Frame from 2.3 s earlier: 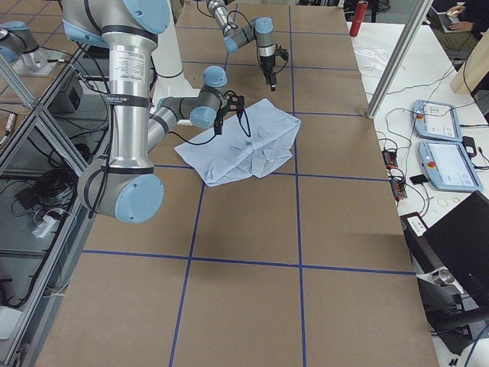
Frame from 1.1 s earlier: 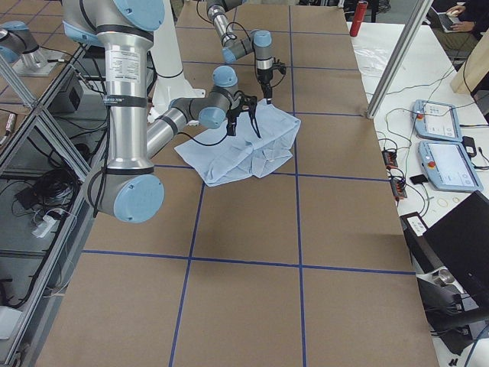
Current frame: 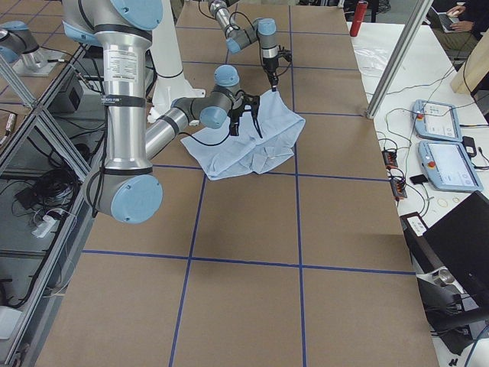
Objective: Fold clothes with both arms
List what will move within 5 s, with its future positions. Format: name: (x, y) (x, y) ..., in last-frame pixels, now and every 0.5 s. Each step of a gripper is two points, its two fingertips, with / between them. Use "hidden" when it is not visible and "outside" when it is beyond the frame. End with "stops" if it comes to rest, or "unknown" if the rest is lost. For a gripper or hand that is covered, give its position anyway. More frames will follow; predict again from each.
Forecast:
light blue shirt: (248, 138) (260, 130) (272, 126) (283, 122) (290, 119) stops
robot's left gripper: (274, 92)/(274, 92) (299, 91)/(299, 91) (322, 89)/(322, 89) (333, 91)/(333, 91) (336, 91)/(336, 91) (337, 88)/(338, 90) (340, 75)/(343, 82) (321, 61)/(323, 67) (297, 47)/(299, 53) (293, 49)/(294, 55) (292, 50)/(293, 57)
robot's right gripper: (240, 117)/(237, 135) (245, 117)/(242, 135) (249, 116)/(245, 134) (251, 116)/(247, 134) (254, 113)/(251, 131) (254, 112)/(251, 130) (252, 114)/(250, 131) (252, 107)/(252, 121) (247, 109)/(250, 120) (243, 111)/(247, 121) (245, 114)/(249, 122)

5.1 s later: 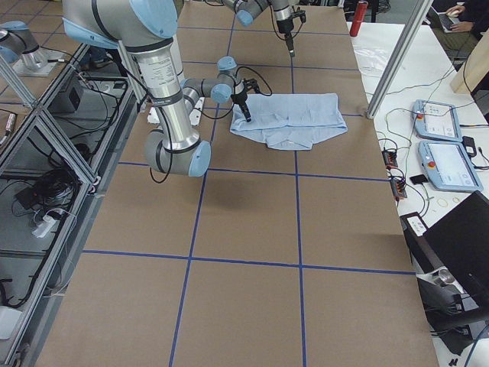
robot's left gripper: (291, 51)/(292, 57) (290, 52)/(291, 59) (289, 54)/(290, 61) (289, 55)/(290, 62) (287, 57)/(288, 64) (285, 59)/(287, 65) (285, 60)/(286, 66) (284, 60)/(286, 67) stops
robot's right gripper: (246, 114)/(249, 121) (247, 115)/(250, 120) (248, 117)/(250, 121) (249, 118)/(249, 118) (254, 124)/(254, 124) (253, 148)/(253, 148) (263, 128)/(265, 138) (282, 119)/(285, 130) (290, 123)/(294, 133) (297, 130)/(303, 140) (311, 153)/(318, 164)

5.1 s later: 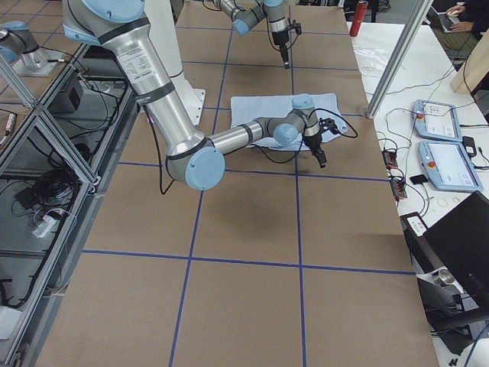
robot's left gripper: (286, 64)/(287, 69) (283, 64)/(285, 70) (254, 81)/(258, 86) (234, 92)/(238, 100) (230, 96)/(234, 103) (232, 99)/(233, 103) (235, 100)/(235, 100) stops
robot's right gripper: (314, 155)/(322, 166) (314, 141)/(322, 154) (298, 134)/(304, 148) (281, 129)/(283, 143) (275, 126)/(276, 142) (274, 127)/(275, 142) (272, 125)/(272, 140) (259, 118)/(254, 132) (244, 119)/(237, 131) (235, 123)/(226, 134) (234, 126)/(225, 136)

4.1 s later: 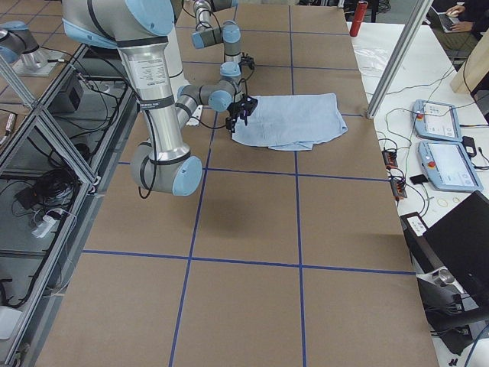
light blue shirt: (288, 122) (288, 122) (288, 122) (288, 122) (288, 122) (288, 122) (288, 121) (285, 120) (283, 118) (279, 116) (273, 113)
robot's left gripper: (236, 96)/(236, 96) (235, 96)/(235, 96) (235, 96)/(235, 96) (235, 96)/(235, 97) (235, 96)/(235, 96) (235, 96)/(235, 97) (235, 96)/(235, 96) (235, 96)/(235, 96) (233, 91)/(233, 91) (215, 79)/(215, 79) (205, 73)/(205, 73)
robot's right gripper: (241, 120)/(233, 132) (234, 123)/(225, 135) (235, 126)/(225, 137) (238, 126)/(229, 137) (239, 126)/(229, 136) (238, 127)/(229, 137) (236, 130)/(232, 135) (237, 128)/(237, 128) (237, 120)/(237, 120) (223, 114)/(223, 114) (211, 106)/(211, 106)

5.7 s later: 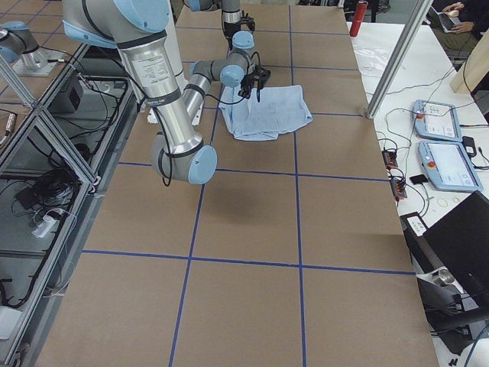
light blue shirt: (264, 109) (270, 109) (276, 109) (279, 109) (281, 109) (283, 109) stops
robot's left gripper: (232, 63)/(232, 63) (262, 63)/(262, 63) (280, 69)/(280, 69) (291, 77)/(291, 77) (296, 81)/(296, 81) (300, 80)/(300, 80) (303, 80)/(303, 80) (304, 78)/(307, 80) (304, 71)/(312, 78) (300, 58)/(307, 65) (298, 54)/(304, 60)
robot's right gripper: (246, 99)/(246, 99) (272, 95)/(272, 95) (288, 103)/(288, 103) (297, 107)/(297, 107) (300, 111)/(300, 111) (301, 112)/(301, 112) (305, 110)/(305, 110) (309, 108)/(307, 111) (309, 97)/(303, 109) (291, 88)/(287, 100) (273, 91)/(272, 101)

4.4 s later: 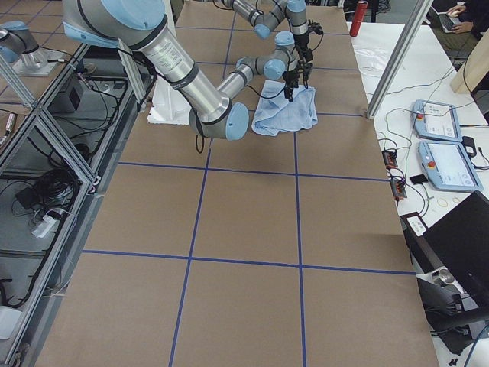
robot's right gripper: (296, 89)/(291, 101) (275, 90)/(273, 101) (271, 93)/(272, 99) (269, 95)/(271, 99) (267, 94)/(269, 99) (266, 92)/(269, 97) (266, 92)/(269, 98) (267, 94)/(269, 97) (270, 95)/(270, 95) (287, 95)/(287, 95) (307, 108)/(307, 108)

